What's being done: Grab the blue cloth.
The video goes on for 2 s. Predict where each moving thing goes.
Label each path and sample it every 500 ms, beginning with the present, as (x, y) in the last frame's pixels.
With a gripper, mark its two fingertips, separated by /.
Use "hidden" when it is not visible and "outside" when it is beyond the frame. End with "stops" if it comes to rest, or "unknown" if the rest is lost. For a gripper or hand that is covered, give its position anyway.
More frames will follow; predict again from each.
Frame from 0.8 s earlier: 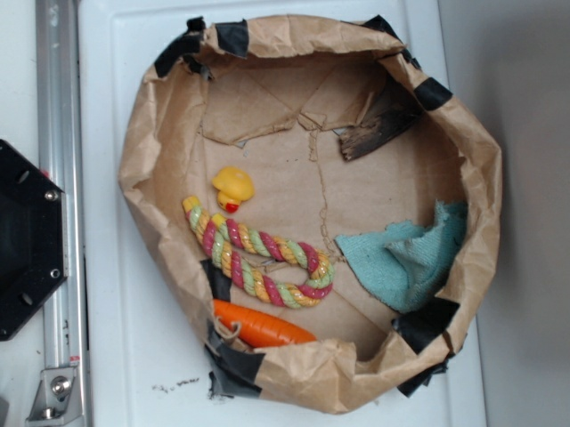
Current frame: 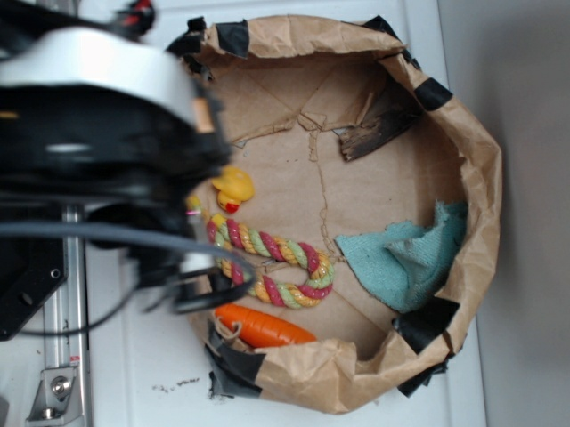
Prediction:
black robot gripper: (191, 111)/(191, 191) (292, 142)/(292, 218) (392, 173)/(392, 245) (423, 217)/(419, 273) (417, 242)/(415, 263)

